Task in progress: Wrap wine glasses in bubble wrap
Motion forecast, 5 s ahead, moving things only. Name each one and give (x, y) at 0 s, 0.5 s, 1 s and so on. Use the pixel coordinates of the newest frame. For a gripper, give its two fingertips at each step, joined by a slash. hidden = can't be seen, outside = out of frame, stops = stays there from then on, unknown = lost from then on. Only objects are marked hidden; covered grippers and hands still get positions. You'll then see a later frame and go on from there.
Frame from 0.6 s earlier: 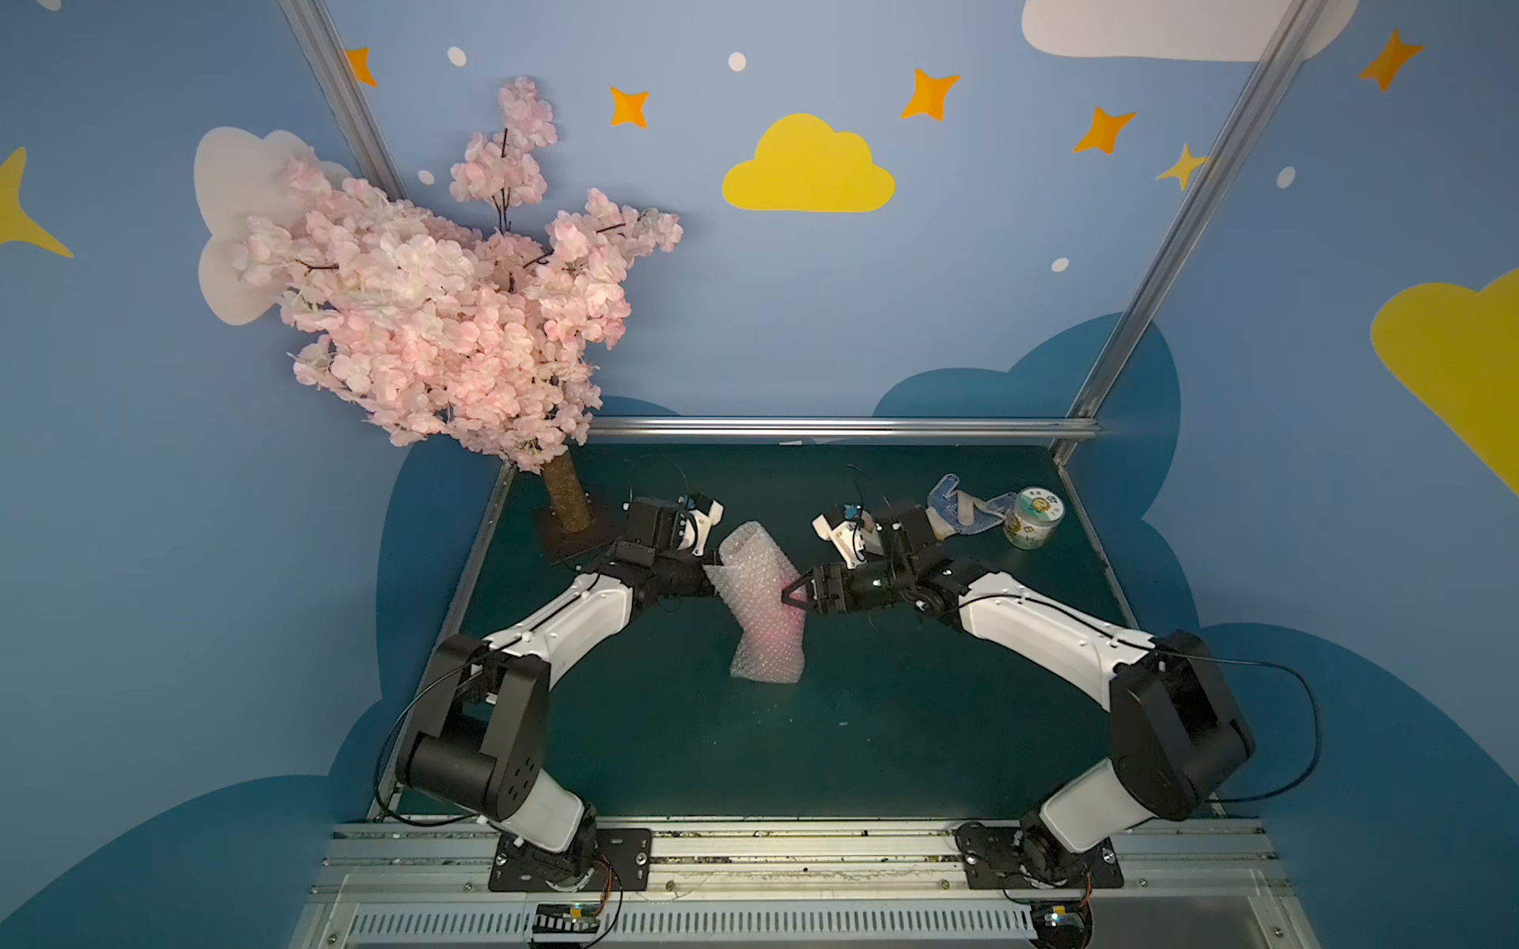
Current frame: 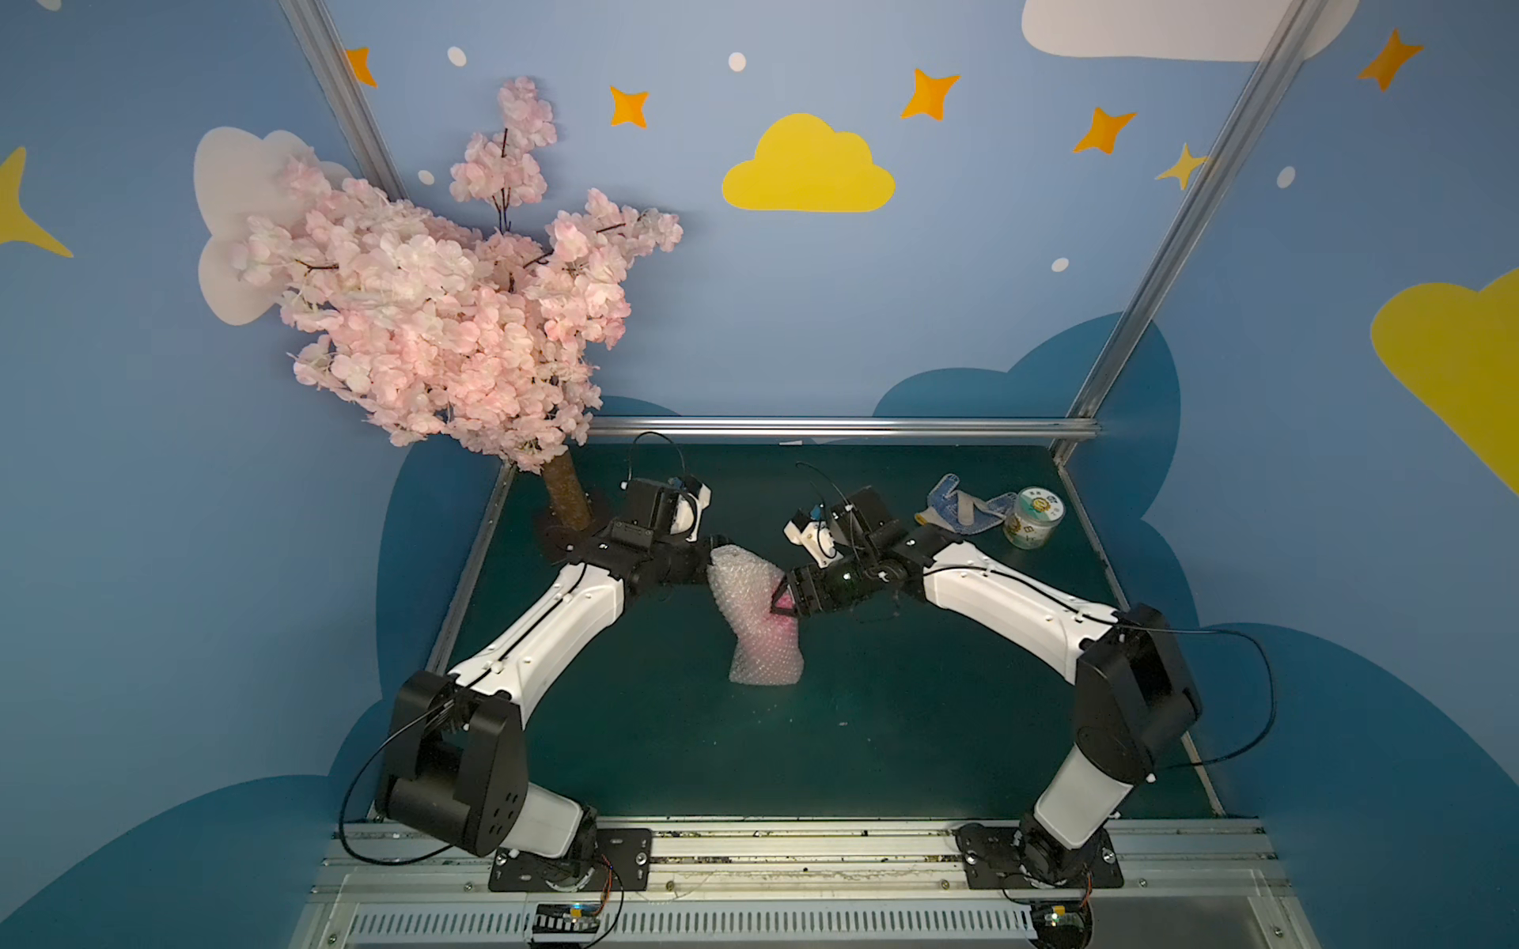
robot's left gripper: (706, 556)/(740, 555) (689, 575)/(719, 565) (737, 625)/(767, 623) (740, 607)/(768, 606) (736, 606)/(765, 606) (719, 600)/(756, 600) (737, 614)/(772, 614) (737, 609)/(770, 611) (711, 563)/(761, 558) (577, 629)/(634, 623) (585, 585)/(639, 584)
robot's right gripper: (770, 608)/(800, 601) (769, 620)/(800, 612) (775, 622)/(807, 615) (809, 599)/(843, 595) (787, 599)/(822, 592) (780, 617)/(815, 611) (781, 621)/(816, 615) (782, 589)/(819, 584) (834, 561)/(878, 559) (992, 622)/(1048, 631) (962, 588)/(1014, 591)

